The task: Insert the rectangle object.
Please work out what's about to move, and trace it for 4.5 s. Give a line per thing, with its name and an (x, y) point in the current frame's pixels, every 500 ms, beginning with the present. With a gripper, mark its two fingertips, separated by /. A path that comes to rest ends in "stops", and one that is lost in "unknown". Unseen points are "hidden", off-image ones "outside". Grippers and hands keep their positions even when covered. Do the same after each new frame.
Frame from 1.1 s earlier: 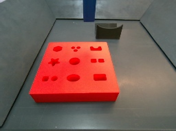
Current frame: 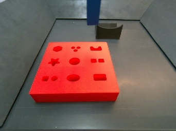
blue rectangular block: (94, 5) (106, 7) (119, 16) (116, 29) (112, 42) (109, 53) (108, 53) (107, 54) (104, 64) (103, 67)
robot gripper: outside outside outside outside outside (102, 45)/(123, 46) (101, 45)/(121, 46) (100, 46)/(120, 47) (98, 59)/(116, 58) (96, 61)/(113, 61)

